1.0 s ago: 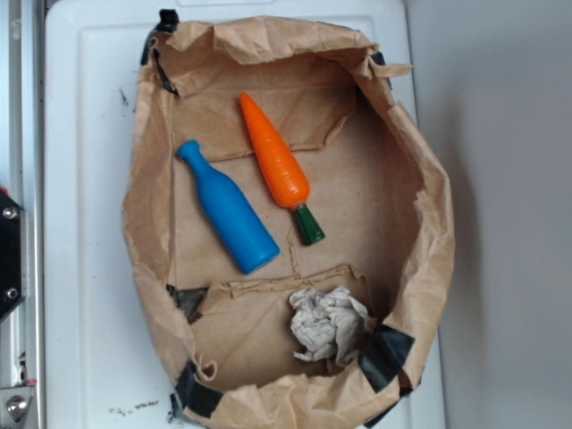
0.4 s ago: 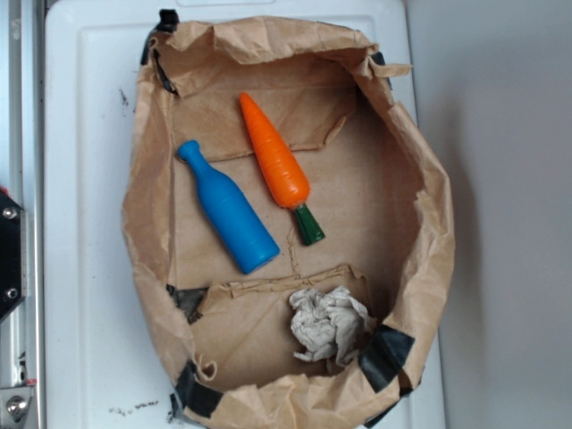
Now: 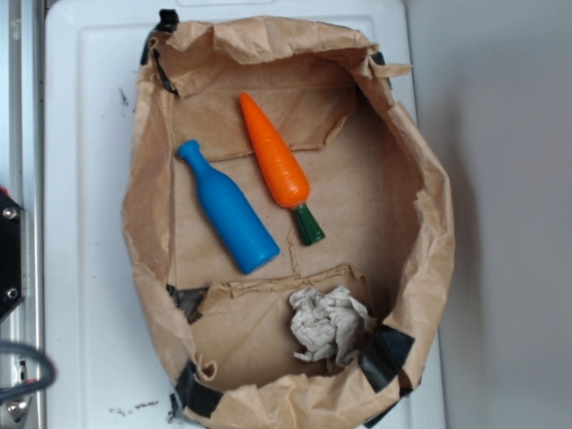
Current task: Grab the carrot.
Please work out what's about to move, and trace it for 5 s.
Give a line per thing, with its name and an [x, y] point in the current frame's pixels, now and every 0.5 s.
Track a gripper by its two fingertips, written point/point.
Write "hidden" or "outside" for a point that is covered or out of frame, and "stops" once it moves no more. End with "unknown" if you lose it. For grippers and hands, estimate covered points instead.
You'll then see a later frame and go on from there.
blue plastic bottle: [230, 211] [230, 211] [230, 211] [230, 211] [230, 211] [230, 211] [230, 211] [230, 211] [230, 211] [204, 204] [199, 203]
black robot gripper: outside outside [43, 198]/[107, 193] [74, 188]/[140, 183] [232, 139]/[304, 135] [299, 117]/[373, 114] [300, 116]/[374, 114] [272, 158]/[342, 163] [245, 165]/[307, 189] [252, 169]/[315, 160] [261, 176]/[308, 155]

